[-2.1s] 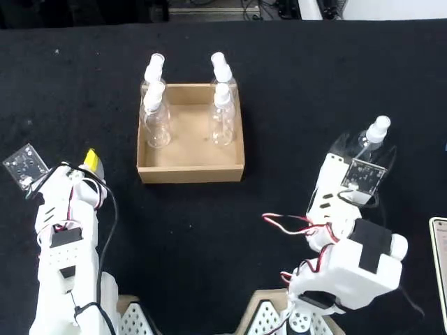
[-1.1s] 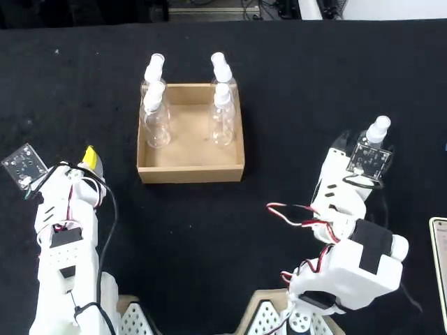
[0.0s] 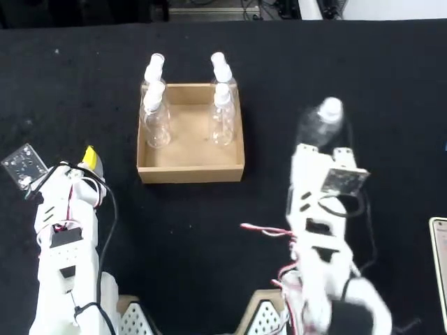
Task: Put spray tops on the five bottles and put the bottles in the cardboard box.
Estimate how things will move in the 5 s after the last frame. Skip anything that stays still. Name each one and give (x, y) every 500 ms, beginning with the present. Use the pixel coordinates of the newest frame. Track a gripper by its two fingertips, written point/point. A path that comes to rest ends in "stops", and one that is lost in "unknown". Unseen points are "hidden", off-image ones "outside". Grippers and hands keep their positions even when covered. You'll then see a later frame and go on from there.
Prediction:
clear spray bottle with white top: (323, 126) (250, 127) (226, 133) (215, 133) (208, 134) (201, 137) (193, 141) (189, 140) (188, 140) (187, 140) (191, 140)
right gripper: (306, 110)/(344, 114) (230, 114)/(265, 107) (205, 126)/(237, 113) (195, 126)/(223, 114) (189, 127)/(215, 115) (183, 131)/(208, 119) (175, 137)/(200, 124) (171, 137)/(196, 124) (168, 140)/(199, 121) (167, 137)/(198, 118) (165, 128)/(198, 108)

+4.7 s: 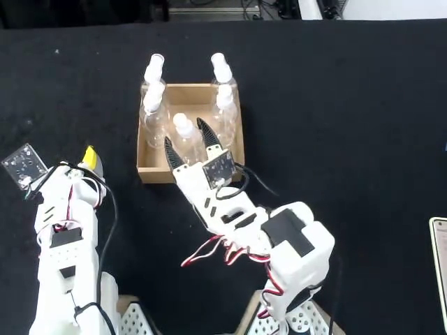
left gripper: (94, 150)/(90, 146) (94, 150)/(90, 146) (94, 150)/(90, 146) (95, 158)/(95, 155) (97, 167)/(101, 165) (100, 178)/(105, 176) (103, 193)/(109, 192) (107, 209)/(112, 207) (109, 218)/(115, 216) stops
right gripper: (166, 136)/(198, 117) (163, 123)/(198, 102) (173, 86)/(213, 62) (217, 123)/(244, 109) (261, 161)/(275, 156) (287, 189)/(294, 189) (288, 203)/(295, 203) (289, 216)/(296, 216) (289, 225)/(296, 225) stops

